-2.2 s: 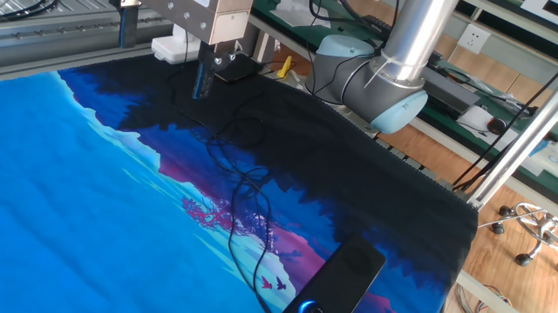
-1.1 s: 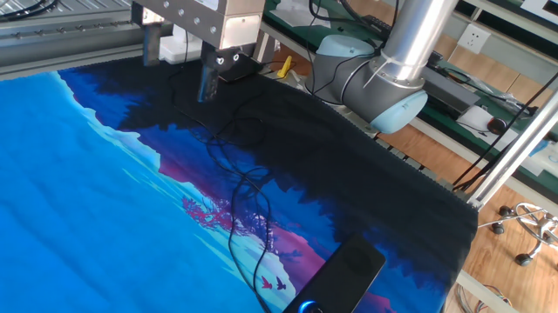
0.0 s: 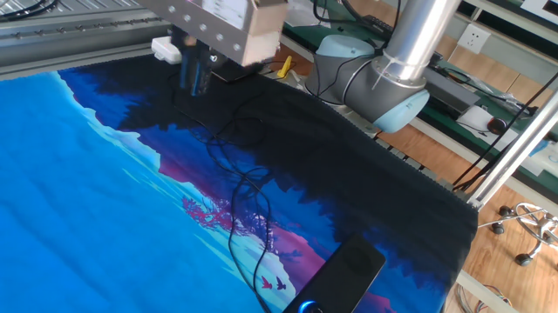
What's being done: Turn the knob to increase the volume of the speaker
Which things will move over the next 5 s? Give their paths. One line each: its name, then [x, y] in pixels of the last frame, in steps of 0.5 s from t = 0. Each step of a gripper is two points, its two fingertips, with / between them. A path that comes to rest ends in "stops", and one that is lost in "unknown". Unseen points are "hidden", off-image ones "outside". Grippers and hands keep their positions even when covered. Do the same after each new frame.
two-finger Schunk gripper: [187, 90]/[197, 95] [216, 104]/[224, 107] [245, 116]/[253, 119] [257, 119]/[265, 122] [250, 115]/[258, 119] [239, 122]/[247, 126] [230, 124]/[238, 128] [230, 121]/[238, 124] [235, 127]/[243, 130] [260, 169]/[269, 172] [298, 235]/[306, 239]

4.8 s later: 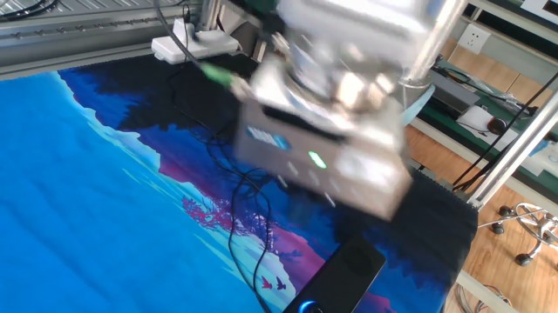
two-finger Schunk gripper: [290, 222]/[299, 225] [309, 256]/[317, 260] [307, 256]/[316, 261] [305, 253]/[313, 257] [314, 268]/[322, 272] [327, 298]/[335, 300] [332, 311]/[340, 311] stops

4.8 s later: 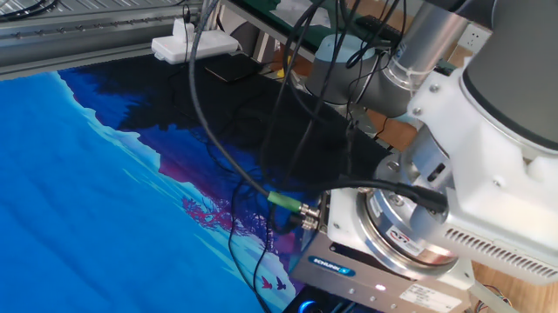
two-finger Schunk gripper: [330, 311]/[339, 311] [333, 311]/[343, 311] [330, 311]/[339, 311] [327, 311]/[336, 311] [322, 311]/[330, 311] [317, 311]/[326, 311] [312, 302]/[320, 306] [308, 294]/[316, 299] [308, 295]/[316, 300] [308, 298]/[316, 302] [308, 300]/[316, 305]

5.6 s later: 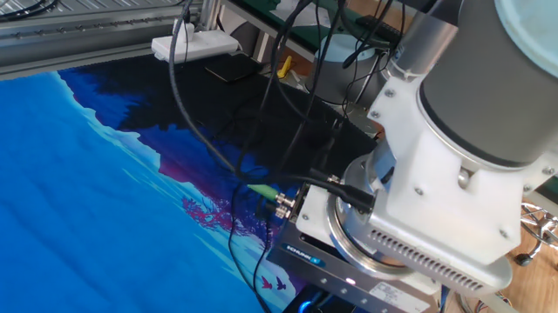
two-finger Schunk gripper: [308, 303]/[316, 308] [308, 304]/[316, 308] [308, 304]/[316, 309] [310, 303]/[318, 307] [313, 301]/[321, 305] [315, 302]/[323, 306] [314, 304]/[322, 308] [313, 304]/[321, 309] [314, 305]/[322, 309] [317, 308]/[325, 311] [320, 311]/[328, 311]

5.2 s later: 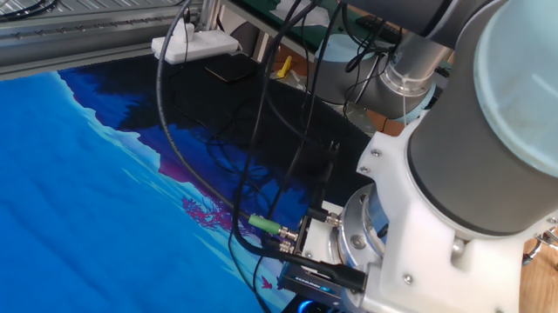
two-finger Schunk gripper: [322, 311]/[330, 311] [320, 308]/[328, 310] [318, 303]/[326, 307] [316, 300]/[324, 304] [315, 302]/[323, 306] [313, 303]/[321, 307] [312, 304]/[320, 309] [319, 304]/[327, 308] [327, 303]/[335, 307] [321, 295]/[329, 299] [306, 281]/[315, 285]

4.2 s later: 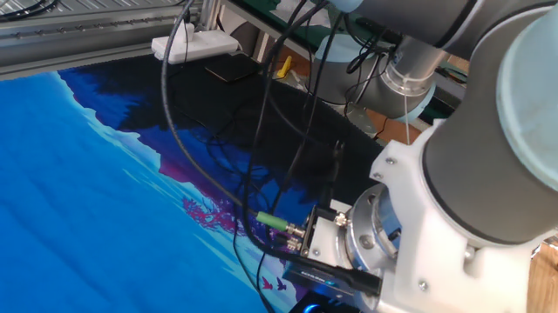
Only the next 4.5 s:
two-finger Schunk gripper: [330, 303]/[337, 307] [315, 289]/[323, 293] [301, 276]/[309, 280] [280, 264]/[289, 267] [254, 255]/[264, 259] [239, 251]/[249, 255] [228, 249]/[240, 252] [222, 254]/[233, 258] [188, 274]/[199, 280] [140, 279]/[150, 285]

